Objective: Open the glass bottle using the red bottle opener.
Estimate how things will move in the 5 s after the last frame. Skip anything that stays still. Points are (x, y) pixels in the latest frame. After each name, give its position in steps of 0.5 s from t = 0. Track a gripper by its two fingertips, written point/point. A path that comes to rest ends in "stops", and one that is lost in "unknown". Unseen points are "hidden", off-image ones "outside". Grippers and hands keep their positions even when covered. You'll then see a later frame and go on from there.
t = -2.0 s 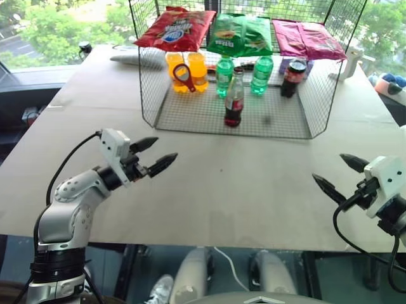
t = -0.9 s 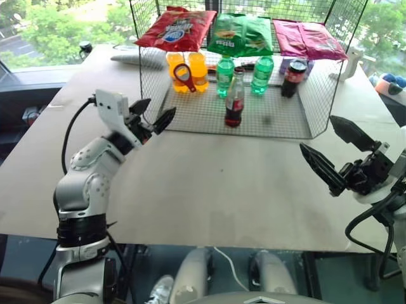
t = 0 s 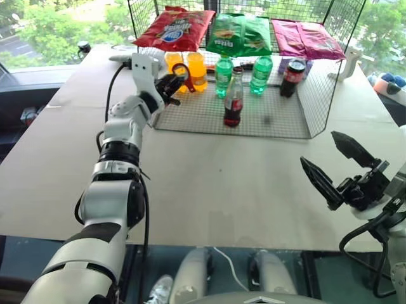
red bottle opener: (184, 77) (184, 77) (185, 77) (185, 77) (185, 77) (188, 77) (192, 78) (225, 93) (261, 108) stops
left gripper: (173, 75)/(186, 77) (168, 71)/(181, 76) (164, 70)/(184, 76) (169, 70)/(187, 75) (174, 70)/(189, 74) (181, 72)/(188, 74) (185, 73)/(190, 75) (215, 87)/(219, 89) (249, 99)/(253, 103) stops
right gripper: (301, 157)/(331, 132) (302, 162)/(333, 138) (300, 159)/(334, 135) (299, 158)/(333, 135) (298, 157)/(332, 134) (296, 156)/(330, 134) (295, 156)/(329, 134) (267, 146)/(299, 121) (287, 110)/(286, 102) (275, 109)/(275, 101) (264, 110)/(265, 103)

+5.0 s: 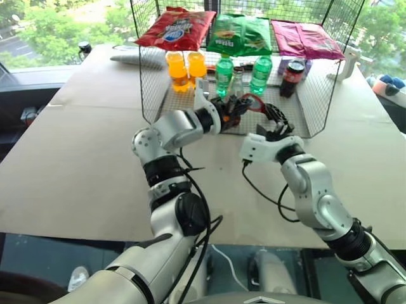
red bottle opener: (261, 106) (265, 107) (270, 108) (279, 106) (289, 107) (292, 107) (293, 106) (290, 97) (278, 109) (265, 119) (256, 126)
glass cola bottle: (235, 100) (234, 100) (233, 100) (235, 99) (234, 98) (234, 98) (237, 103) (247, 125) (246, 139) (244, 144) (243, 146)
metal bottle cap: (239, 70) (238, 69) (237, 69) (240, 69) (238, 67) (238, 67) (240, 72) (250, 94) (250, 110) (249, 115) (249, 118)
left gripper: (249, 98)/(252, 101) (238, 95)/(243, 98) (223, 92)/(228, 95) (203, 95)/(217, 98) (218, 91)/(238, 105) (224, 94)/(241, 105) (230, 100)/(245, 110) (242, 121)/(254, 136) (241, 133)/(252, 150) (240, 136)/(251, 154) (239, 138)/(250, 156)
right gripper: (264, 110)/(265, 103) (267, 110)/(269, 104) (272, 111)/(275, 105) (282, 108)/(285, 103) (292, 110)/(295, 104) (295, 110)/(299, 105) (296, 109)/(300, 104) (293, 102)/(299, 96) (280, 112)/(286, 105) (267, 123)/(273, 116) (258, 129)/(264, 122)

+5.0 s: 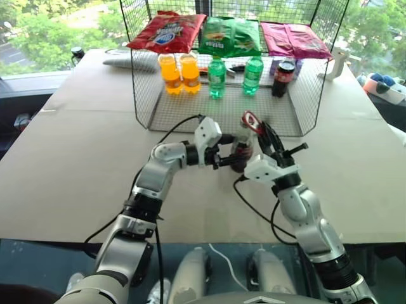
red bottle opener: (256, 126) (261, 128) (263, 124) (269, 138) (275, 155) (280, 166) stops
metal bottle cap: (249, 118) (253, 122) (255, 120) (233, 137) (207, 157) (190, 169) (192, 167) (192, 167) hidden hidden (193, 165)
left gripper: (239, 138)/(250, 156) (242, 139)/(252, 158) (245, 139)/(254, 160) (245, 139)/(255, 160) (246, 139)/(256, 159) (245, 138)/(256, 159) (238, 137)/(250, 162) (239, 132)/(245, 160) (241, 135)/(248, 163) (241, 137)/(250, 165) (200, 142)/(215, 165)
right gripper: (258, 129)/(264, 122) (263, 129)/(266, 122) (266, 124)/(268, 117) (269, 139)/(273, 133) (272, 157)/(280, 153) (272, 166)/(284, 164) (277, 163)/(292, 166) (278, 153)/(303, 152) (272, 150)/(297, 148) (268, 149)/(292, 146) (298, 176)/(324, 166)

